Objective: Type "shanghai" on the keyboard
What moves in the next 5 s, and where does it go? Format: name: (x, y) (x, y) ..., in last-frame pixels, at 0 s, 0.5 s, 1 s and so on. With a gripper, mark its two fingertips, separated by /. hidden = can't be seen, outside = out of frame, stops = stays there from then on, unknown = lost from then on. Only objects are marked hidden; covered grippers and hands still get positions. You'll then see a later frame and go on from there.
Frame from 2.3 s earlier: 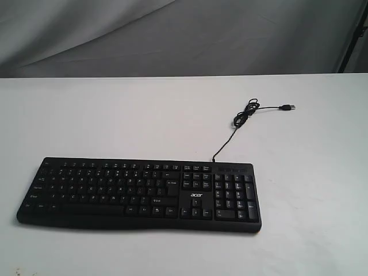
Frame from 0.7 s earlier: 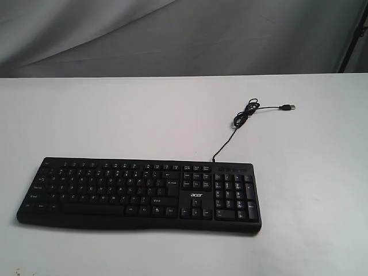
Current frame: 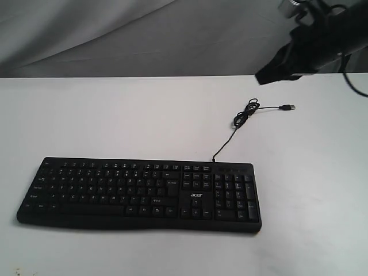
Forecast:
robot's right gripper: (259, 78)/(259, 78) (151, 121)/(151, 121) (103, 153)/(103, 153) (63, 154)/(63, 154) (58, 167)/(58, 167) (53, 183)/(53, 183) (54, 185)/(54, 185) (53, 184)/(53, 184) (56, 187)/(56, 187) (57, 183)/(57, 183) (70, 174)/(70, 174)

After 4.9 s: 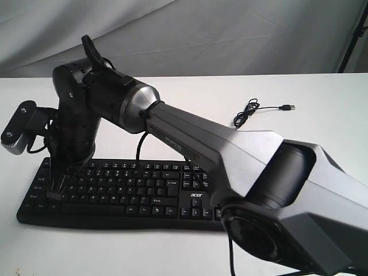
robot's right gripper: (65, 174)/(65, 174) (84, 166)/(84, 166) (94, 171)/(94, 171) (95, 179)/(95, 179) (92, 182)/(92, 182) (94, 185)/(94, 185) (97, 186)/(97, 186) (97, 189)/(97, 189) (73, 171)/(73, 171) (48, 178)/(48, 178) (44, 180)/(44, 180)

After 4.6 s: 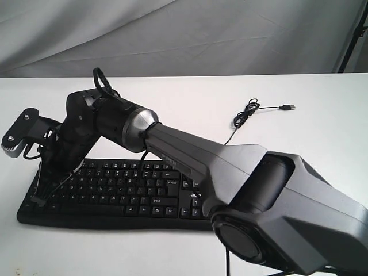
robot's right gripper: (46, 178)/(46, 178) (44, 181)/(44, 181) (45, 184)/(45, 184) (45, 188)/(45, 188) (65, 175)/(65, 175) (76, 174)/(76, 174) (101, 186)/(101, 186) (94, 190)/(94, 190) (96, 194)/(96, 194) (97, 197)/(97, 197) (98, 198)/(98, 198)

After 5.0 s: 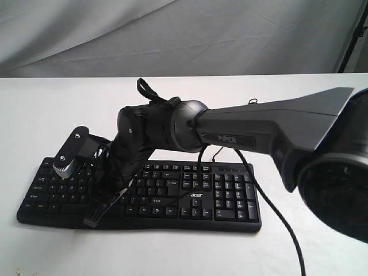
robot's right gripper: (98, 198)/(98, 198) (84, 177)/(84, 177) (84, 184)/(84, 184) (86, 188)/(86, 188) (86, 187)/(86, 187) (91, 176)/(91, 176) (93, 184)/(93, 184) (93, 185)/(93, 185) (95, 185)/(95, 185) (97, 185)/(97, 185) (98, 187)/(98, 187)

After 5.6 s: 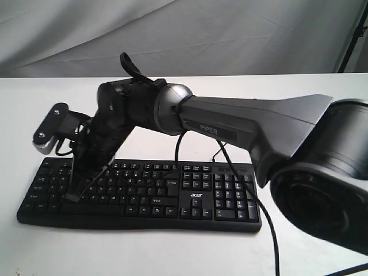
robot's right gripper: (81, 175)/(81, 175) (46, 176)/(46, 176) (46, 182)/(46, 182) (44, 183)/(44, 183) (44, 185)/(44, 185) (45, 189)/(45, 189) (56, 163)/(56, 163) (91, 171)/(91, 171) (115, 176)/(115, 176) stops

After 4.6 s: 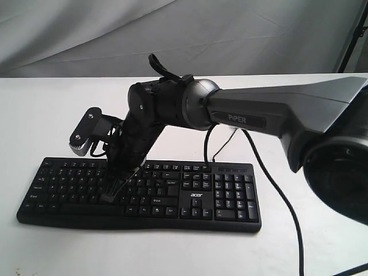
robot's right gripper: (113, 177)/(113, 177) (113, 175)/(113, 175) (116, 176)/(116, 176) (117, 178)/(117, 178) (116, 178)/(116, 178) (114, 172)/(114, 172) (138, 131)/(138, 131) (199, 127)/(199, 127) (310, 22)/(310, 22) outside outside

